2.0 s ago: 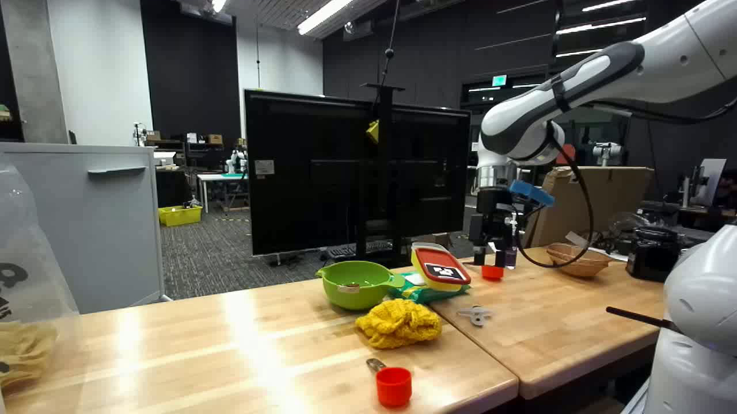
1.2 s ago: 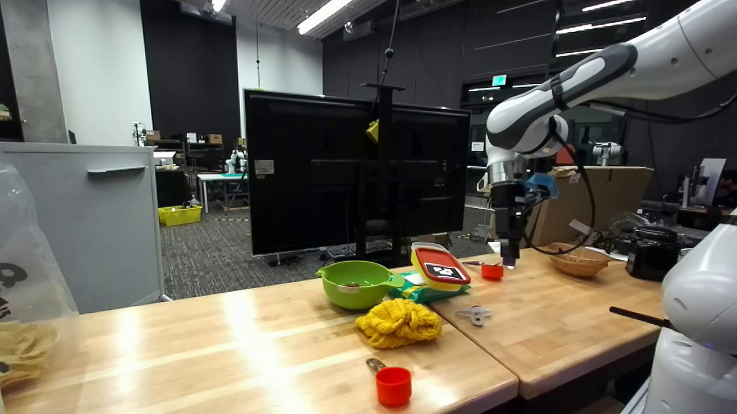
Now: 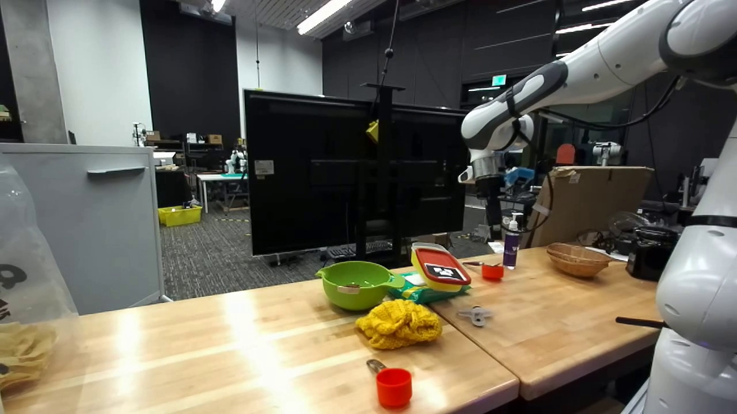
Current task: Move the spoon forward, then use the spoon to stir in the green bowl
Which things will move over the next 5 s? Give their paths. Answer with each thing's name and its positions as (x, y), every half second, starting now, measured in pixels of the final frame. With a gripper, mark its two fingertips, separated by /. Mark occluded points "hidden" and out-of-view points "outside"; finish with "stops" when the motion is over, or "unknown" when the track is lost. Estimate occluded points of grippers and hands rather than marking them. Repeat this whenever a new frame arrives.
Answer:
gripper: (494, 240)/(497, 241) (488, 232)/(492, 233) (473, 234)/(475, 233) (474, 241)/(473, 241) (476, 247)/(473, 248) (477, 246)/(474, 246) (477, 248)/(475, 249) (480, 260)/(478, 261) (480, 267)/(478, 266) (482, 269)/(481, 268) (484, 264)/(484, 264)

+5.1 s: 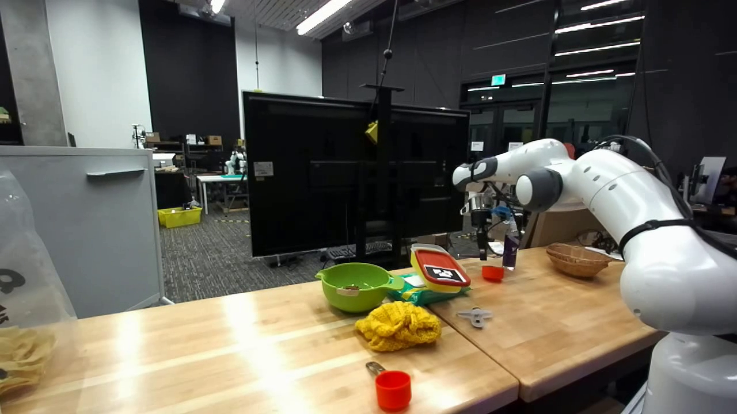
metal spoon with dark handle: (481, 255) (483, 233) (473, 202) (464, 207) (460, 229) (473, 261) (499, 294) (510, 297) (514, 289) (522, 299) (516, 317)
gripper: (484, 260)/(484, 260) (489, 233)/(489, 233) (480, 208)/(480, 206) (468, 212)/(466, 211) (464, 236)/(460, 235) (475, 267)/(470, 266) (502, 303)/(495, 303) (515, 302)/(508, 303) (511, 291)/(505, 290) (520, 300)/(515, 300) (516, 320)/(511, 319)

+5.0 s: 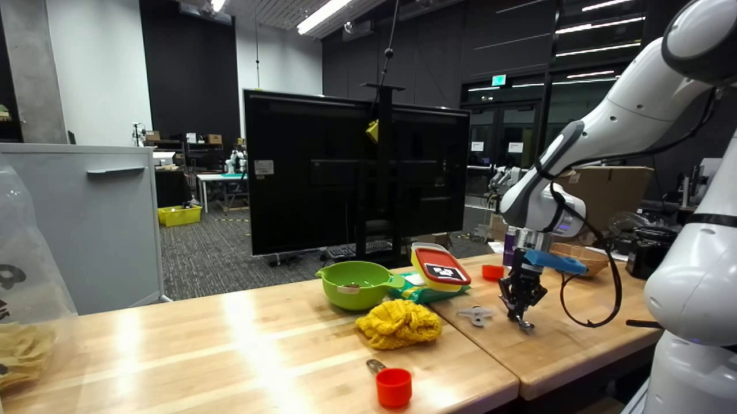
metal spoon with dark handle: (516, 317) (516, 317) (515, 317) (514, 317) (514, 317) (514, 317) (514, 317) (517, 317) (518, 316) (511, 298) (492, 258)
gripper: (516, 320)/(511, 319) (515, 320)/(511, 319) (515, 320)/(511, 319) (518, 316)/(502, 314) (514, 293)/(488, 292) (510, 299)/(486, 298) (512, 305)/(494, 304) (508, 305)/(503, 304) (497, 306)/(496, 306) (493, 291)/(491, 291) (475, 246)/(474, 246)

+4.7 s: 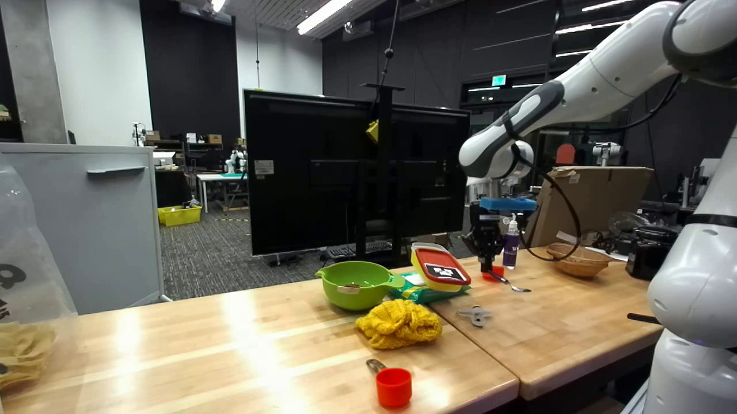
metal spoon with dark handle: (507, 282) (480, 236) (443, 222) (406, 211) (388, 212) (368, 218) (356, 230) (349, 246) (342, 263) (339, 273) (341, 277)
gripper: (486, 272)/(485, 272) (461, 226)/(459, 226) (428, 199)/(426, 199) (393, 189)/(392, 189) (377, 195)/(377, 194) (366, 200)/(366, 199) (333, 212)/(332, 211) (326, 226)/(325, 225) (332, 240)/(332, 239) (333, 253)/(332, 253) (335, 262)/(333, 262)

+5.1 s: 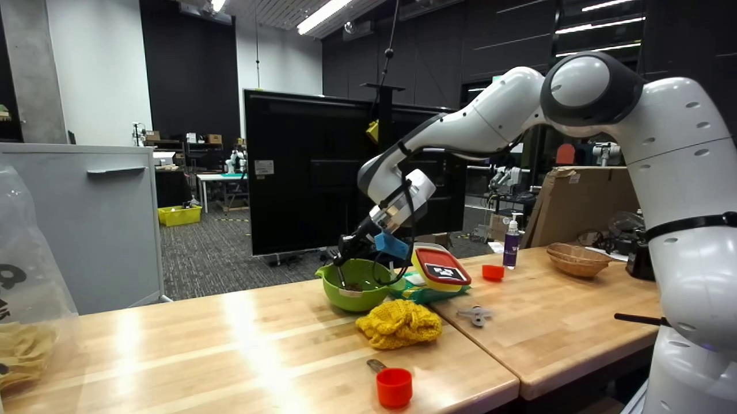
metal spoon with dark handle: (342, 278) (355, 280) (370, 278) (373, 269) (361, 266) (347, 275) (339, 275) (341, 275) (344, 269) (347, 262) (351, 262)
green bowl: (357, 285) (362, 285) (365, 288) (363, 292) (360, 293) (361, 293) (363, 294) (367, 297) stops
red lid with marker tag: (441, 267) (441, 267) (448, 268) (454, 268) stops
gripper: (336, 264)/(335, 264) (345, 267)/(344, 267) (363, 264)/(362, 264) (365, 251)/(364, 251) (351, 247)/(349, 246) (334, 250)/(333, 250) (327, 257)/(326, 256) (335, 260)/(334, 259) (348, 254)/(347, 254) (347, 241)/(345, 241) (350, 247)/(348, 247)

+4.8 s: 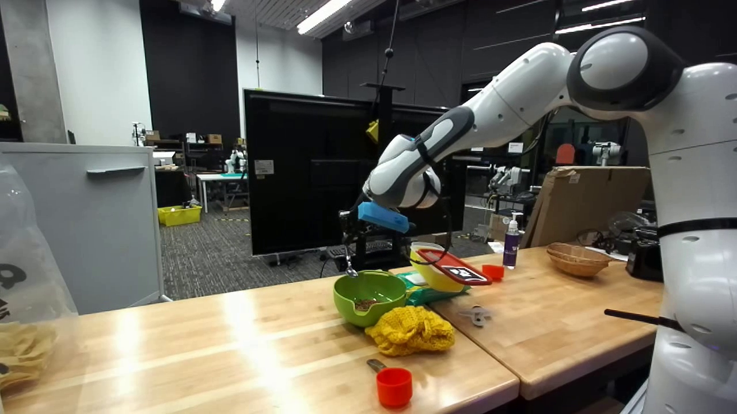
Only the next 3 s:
metal spoon with dark handle: (349, 259) (354, 268) (359, 277) (364, 285) (365, 287) stops
red lid with marker tag: (455, 268) (458, 270) (462, 273) (466, 276) (480, 289) (494, 302) (506, 313)
yellow plastic container: (441, 269) (441, 269) (442, 270) (442, 271) (445, 275) (448, 279) (450, 283)
gripper: (345, 243)/(344, 242) (360, 249)/(358, 249) (359, 249)/(358, 249) (361, 252)/(349, 250) (363, 258)/(336, 254) (400, 238)/(375, 235) (423, 216)/(400, 213)

